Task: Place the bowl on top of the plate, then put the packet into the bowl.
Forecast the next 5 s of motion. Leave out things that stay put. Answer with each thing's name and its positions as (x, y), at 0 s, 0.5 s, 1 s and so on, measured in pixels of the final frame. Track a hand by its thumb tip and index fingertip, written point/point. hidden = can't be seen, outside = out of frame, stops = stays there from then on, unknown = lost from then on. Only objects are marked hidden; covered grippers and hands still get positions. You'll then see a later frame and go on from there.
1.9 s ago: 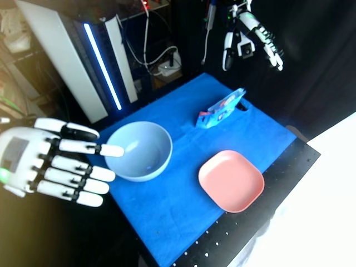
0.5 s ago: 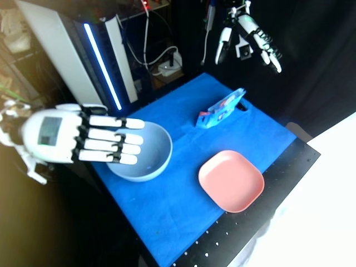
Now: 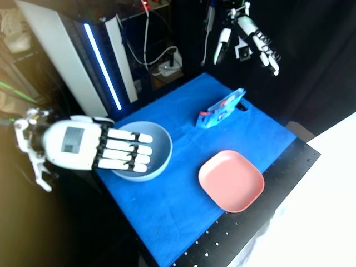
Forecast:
light blue bowl: (139, 151) (137, 152) (115, 164) (130, 166) (131, 164) (132, 163) (132, 162) (132, 162) (133, 162) (135, 163) (137, 164)
left robot hand: (113, 122)/(152, 139) (111, 135)/(146, 151) (121, 132)/(132, 146) (132, 128)/(144, 141) (138, 126)/(153, 140) (144, 124)/(162, 139) (143, 117)/(174, 138) (130, 113)/(166, 133) (123, 115)/(159, 132) (124, 125)/(154, 139) (126, 134)/(148, 147)

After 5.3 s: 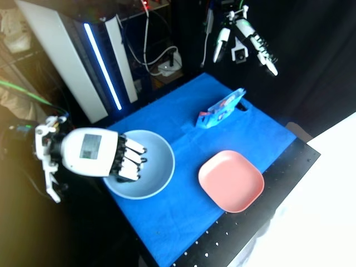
light blue bowl: (139, 164) (142, 166) (146, 168) (186, 165) (226, 172) (234, 170) (235, 165) (237, 167) (240, 168) stops
left robot hand: (127, 140)/(145, 151) (135, 135)/(153, 148) (143, 131)/(161, 145) (183, 122)/(194, 139) (221, 128)/(230, 146) (231, 129)/(242, 146) (235, 128)/(248, 144) (230, 131)/(250, 145) (224, 135)/(252, 147) (214, 134)/(249, 146) (183, 120)/(227, 134)
right robot hand: (215, 62)/(264, 64) (215, 63)/(263, 65) (215, 63)/(263, 65) (215, 63)/(263, 66) (215, 63)/(264, 65) (216, 63)/(265, 65) (216, 63)/(266, 66) (216, 64)/(266, 66) (215, 64)/(265, 66) (215, 65)/(265, 66) (214, 70)/(268, 68)

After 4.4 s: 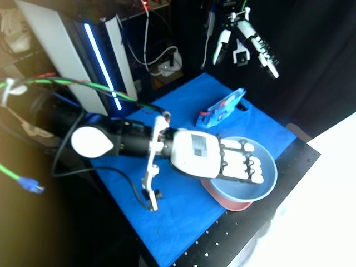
blue packet: (221, 110) (221, 110) (221, 110) (222, 111) (224, 112) (230, 105) (240, 92) (240, 128) (250, 149) (241, 160) (233, 160)
left robot hand: (220, 137)/(253, 148) (189, 123)/(232, 136) (163, 110)/(212, 127) (154, 109)/(199, 128) (146, 108)/(185, 129) (145, 111)/(182, 134) (144, 117)/(180, 141) (146, 122)/(180, 142) (149, 122)/(183, 144) (149, 122)/(183, 143) (142, 123)/(174, 147)
right robot hand: (215, 64)/(265, 66) (214, 69)/(268, 68) (214, 75)/(267, 74) (216, 90)/(249, 95) (217, 104)/(231, 116) (225, 96)/(231, 111) (238, 77)/(245, 94) (234, 111)/(245, 133) (241, 139)/(260, 160) (231, 130)/(286, 158) (228, 98)/(308, 112)

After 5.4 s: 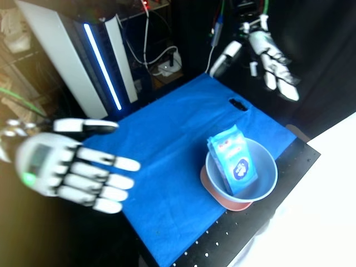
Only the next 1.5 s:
left robot hand: (118, 127)/(140, 166) (99, 121)/(111, 154) (82, 129)/(81, 167) (80, 131)/(75, 170)
right robot hand: (212, 76)/(272, 88) (203, 68)/(262, 64) (206, 59)/(265, 63) (205, 59)/(263, 64)

